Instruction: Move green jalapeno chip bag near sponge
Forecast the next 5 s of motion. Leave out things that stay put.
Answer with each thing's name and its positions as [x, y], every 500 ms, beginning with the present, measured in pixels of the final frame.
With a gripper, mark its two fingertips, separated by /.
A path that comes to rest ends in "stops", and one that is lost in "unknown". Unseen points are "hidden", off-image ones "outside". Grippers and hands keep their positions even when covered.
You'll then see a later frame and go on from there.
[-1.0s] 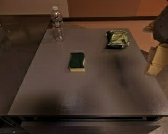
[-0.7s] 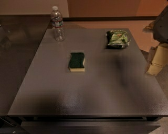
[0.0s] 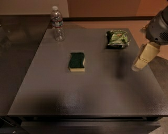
green jalapeno chip bag: [118, 40] [118, 40] [118, 40] [118, 40] [118, 40] [118, 39] [119, 39] [120, 39] [119, 38] [113, 35] [103, 36]
robot gripper: [135, 69]/[140, 31] [125, 62]/[137, 32] [120, 56]/[133, 33] [119, 54]/[130, 33] [117, 52]/[127, 32] [116, 49]/[125, 33] [117, 46]/[124, 35] [119, 44]/[123, 37] [120, 41]/[122, 36] [115, 39]/[118, 33] [108, 39]/[110, 33]

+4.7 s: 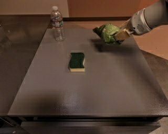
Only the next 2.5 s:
green jalapeno chip bag: [111, 34] [100, 36] [93, 40] [89, 46] [90, 51] [92, 55]
robot gripper: [114, 38]/[116, 32] [105, 40]/[107, 33] [99, 44]/[101, 36] [96, 49]/[98, 40] [97, 55]/[97, 38] [98, 59]/[97, 35]

